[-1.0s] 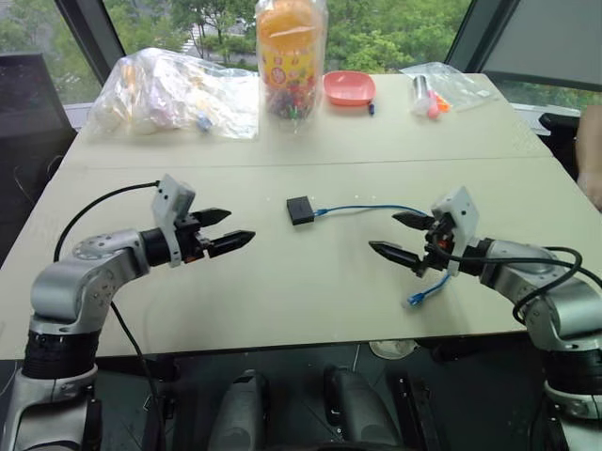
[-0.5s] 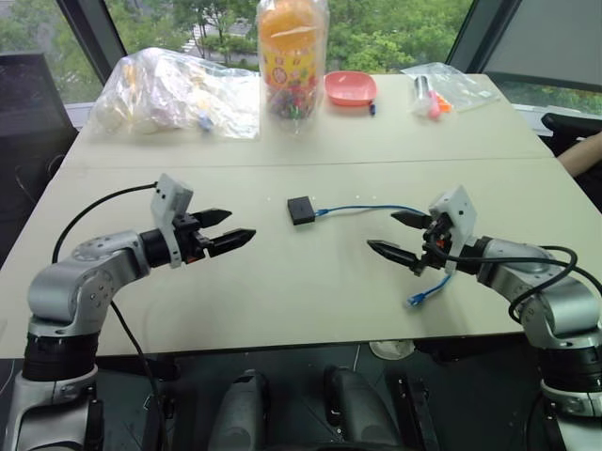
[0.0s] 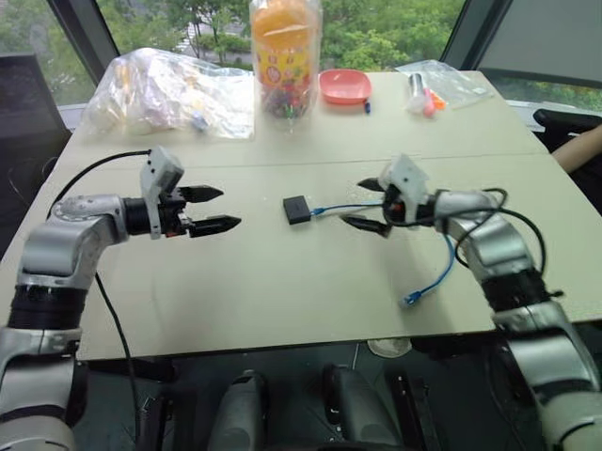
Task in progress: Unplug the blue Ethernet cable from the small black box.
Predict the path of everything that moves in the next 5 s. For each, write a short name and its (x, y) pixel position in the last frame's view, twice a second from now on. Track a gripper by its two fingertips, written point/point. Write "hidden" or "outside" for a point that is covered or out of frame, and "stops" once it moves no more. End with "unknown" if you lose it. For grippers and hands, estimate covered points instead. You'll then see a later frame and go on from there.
small black box: (300, 210) (300, 210) (299, 198) (320, 154) (311, 147) (310, 152) (308, 154) (303, 132) (306, 122) (308, 130) (307, 134)
blue Ethernet cable: (406, 237) (406, 237) (408, 241) (416, 228) (413, 229) (412, 230) (407, 231) (405, 207) (409, 196) (412, 199) (422, 202)
left gripper: (241, 220)/(224, 193) (237, 243)/(218, 215) (246, 212)/(225, 190) (291, 158)/(274, 150) (322, 155)/(306, 146) (311, 150)/(304, 149) (303, 147)/(300, 150) (297, 123)/(295, 128) (300, 112)/(298, 118) (303, 120)/(301, 125) (303, 123)/(301, 128)
right gripper: (340, 217)/(357, 184) (313, 230)/(321, 208) (314, 210)/(316, 205) (336, 171)/(337, 165) (328, 166)/(330, 159) (326, 169)/(329, 163) (325, 178)/(334, 158) (325, 160)/(329, 164) (323, 143)/(325, 156) (324, 135)/(326, 146) (328, 135)/(329, 142)

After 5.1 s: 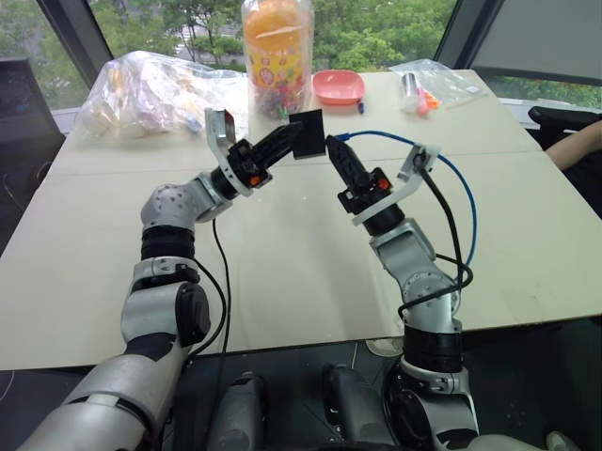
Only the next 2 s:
small black box: (307, 133) (302, 139) (304, 144) (325, 161) (325, 195)
blue Ethernet cable: (425, 203) (432, 208) (456, 216) (454, 239) (451, 240)
left gripper: (303, 123)/(301, 128) (298, 130)/(296, 135) (302, 140)/(299, 142) (327, 163)/(319, 155) (335, 195)/(322, 185)
right gripper: (328, 135)/(329, 142) (351, 134)/(354, 137) (385, 136)/(396, 133) (371, 178)/(402, 164) (352, 195)/(387, 180)

